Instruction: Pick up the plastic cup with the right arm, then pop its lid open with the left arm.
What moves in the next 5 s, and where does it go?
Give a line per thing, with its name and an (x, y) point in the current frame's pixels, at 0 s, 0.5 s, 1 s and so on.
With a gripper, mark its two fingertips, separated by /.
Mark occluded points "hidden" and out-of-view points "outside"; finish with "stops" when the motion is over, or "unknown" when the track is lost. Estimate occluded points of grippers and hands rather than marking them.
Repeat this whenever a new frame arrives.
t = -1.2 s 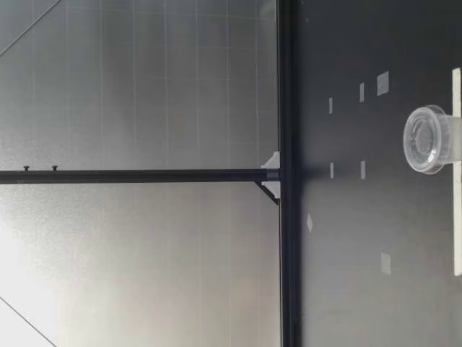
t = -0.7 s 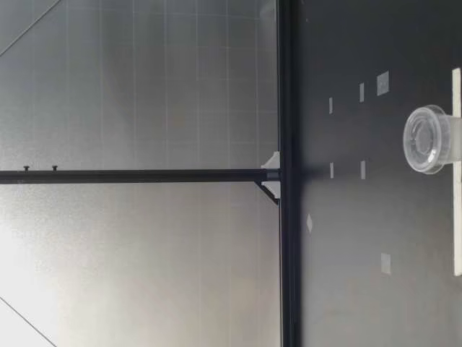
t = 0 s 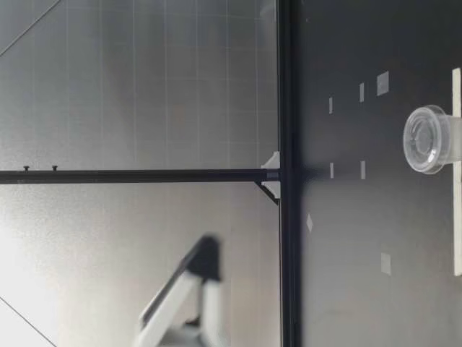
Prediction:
clear plastic cup: (437, 140) (437, 140) (437, 140) (437, 140) (437, 141) (439, 144) (442, 148) (432, 132) (312, 91) (158, 83) (184, 103)
clear plastic lid: (426, 140) (426, 140) (426, 140) (426, 140) (426, 141) (431, 148) (437, 158) (429, 144) (302, 98) (140, 86) (170, 105)
left gripper: (214, 237)/(206, 236) (319, 194)/(310, 190) (368, 170)/(359, 166) (400, 160)/(391, 157) (418, 161)/(409, 157) (426, 162)/(416, 158) (431, 163)/(421, 159) (378, 180)/(370, 175) (235, 214)/(259, 207) (124, 192)/(204, 184) (111, 146)/(207, 141)
right gripper: outside (380, 48)/(363, 60) (426, 72)/(404, 79) (452, 96)/(429, 102) (456, 109)/(437, 114) (458, 121)/(436, 124) (460, 135)/(433, 135) (455, 125)/(426, 123) (341, 88)/(320, 93) (187, 89)/(178, 101) (216, 111)/(205, 121)

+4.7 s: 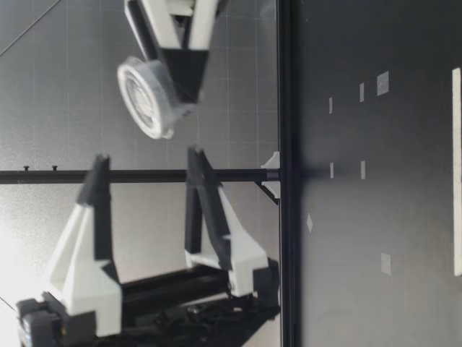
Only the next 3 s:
clear plastic cup: (161, 95) (199, 108) (219, 104) (233, 102) (240, 103) (262, 101) (288, 99)
clear plastic lid: (145, 98) (187, 110) (205, 105) (219, 102) (225, 103) (275, 187) (336, 292)
left gripper: (103, 155)/(194, 148) (117, 140)/(216, 136) (121, 141)/(218, 137) (125, 142)/(221, 138) (128, 142)/(223, 139) (107, 152)/(202, 144) (80, 163)/(174, 151)
right gripper: (190, 102)/(180, 112) (234, 117)/(222, 127) (255, 118)/(242, 127) (270, 121)/(257, 129) (278, 124)/(263, 132) (301, 119)/(285, 127) (327, 112)/(311, 121)

